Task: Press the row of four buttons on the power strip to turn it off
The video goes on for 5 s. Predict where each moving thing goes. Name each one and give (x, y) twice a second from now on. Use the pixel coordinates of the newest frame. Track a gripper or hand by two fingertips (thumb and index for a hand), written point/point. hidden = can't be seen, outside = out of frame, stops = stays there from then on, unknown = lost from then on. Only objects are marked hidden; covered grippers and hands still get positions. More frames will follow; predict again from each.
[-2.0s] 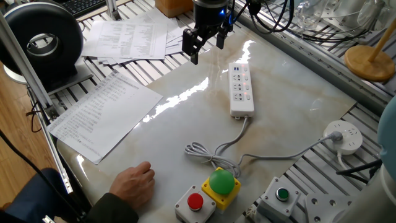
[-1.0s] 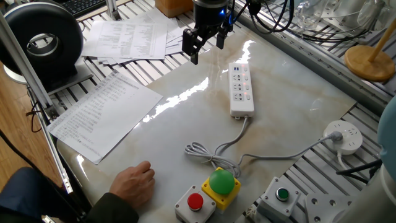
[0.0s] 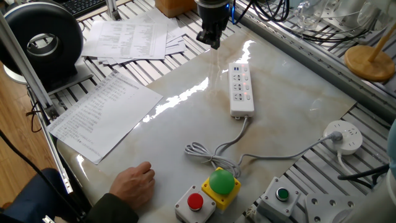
hand on the left: outside outside outside outside outside outside (12, 173)/(30, 159) (74, 167)/(90, 150) (74, 167)/(90, 150) (75, 170)/(90, 150) (76, 172)/(90, 150)
hand on the right: (136, 168)/(150, 165) (136, 168)/(149, 164) (136, 168)/(149, 164) (136, 168)/(149, 165) (136, 164)/(148, 165) (135, 158)/(146, 166) (135, 159)/(144, 166) (135, 159)/(144, 166) (153, 139)/(170, 138) (227, 117)/(247, 115) (218, 120)/(225, 120)
gripper: (215, 47)/(215, 47) (219, 50)/(219, 50) (220, 50)/(220, 50) (221, 48)/(221, 48) (222, 48)/(222, 47) (228, 45)/(228, 45) (231, 49)/(231, 49) (238, 66)/(238, 66) (246, 74)/(246, 74) (254, 78)/(254, 78) (253, 83)/(253, 83)

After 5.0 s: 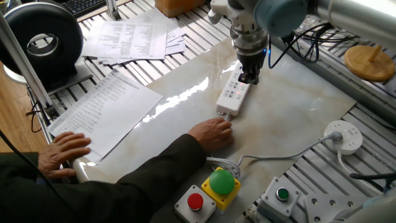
white power strip: (236, 89) (233, 90) (232, 90) (232, 90) (232, 90) (231, 90) (227, 91) (221, 93) (220, 93) (220, 93) (213, 95)
hand on the right: (218, 120)/(225, 120) (207, 120)/(214, 120) (202, 119)/(209, 119) (202, 118)/(208, 118) (202, 118)/(208, 118) (201, 118)/(208, 118) (198, 117)/(205, 116) (194, 116)/(202, 114) (194, 116)/(202, 114) (194, 115)/(202, 113) (189, 115)/(198, 112)
gripper: (253, 83)/(253, 83) (246, 88)/(246, 88) (235, 95)/(235, 94) (230, 98)/(230, 98) (229, 98)/(229, 98) (226, 98)/(226, 98) (223, 89)/(224, 89) (224, 87)/(224, 87) (223, 91)/(223, 91) (222, 92)/(223, 92) (222, 85)/(223, 85)

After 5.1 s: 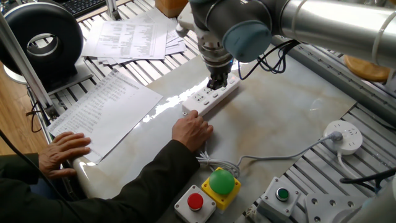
white power strip: (211, 95) (211, 95) (211, 95) (211, 95) (213, 92) (217, 86) (218, 84) (219, 82) stops
hand on the right: (187, 115)/(197, 111) (187, 115)/(197, 111) (187, 115)/(197, 111) (188, 115)/(197, 111) (189, 115)/(197, 109) (191, 116)/(203, 110) (189, 116)/(207, 112) (186, 115)/(211, 114) (184, 115)/(214, 116) stops
gripper: (223, 85)/(223, 85) (223, 86)/(224, 86) (225, 87)/(225, 87) (221, 87)/(221, 86) (222, 79)/(222, 79) (228, 74)/(229, 73) (232, 66)/(232, 65) (232, 59)/(232, 58) (232, 56)/(232, 56) (234, 60)/(234, 60) (234, 64)/(234, 64)

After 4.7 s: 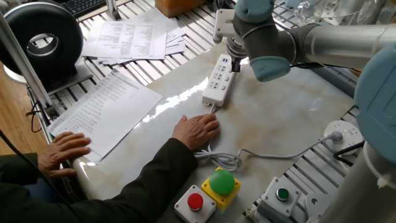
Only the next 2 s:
gripper: (234, 62)/(234, 62) (234, 65)/(234, 65) (232, 68)/(232, 68) (240, 62)/(240, 62) (239, 71)/(239, 71)

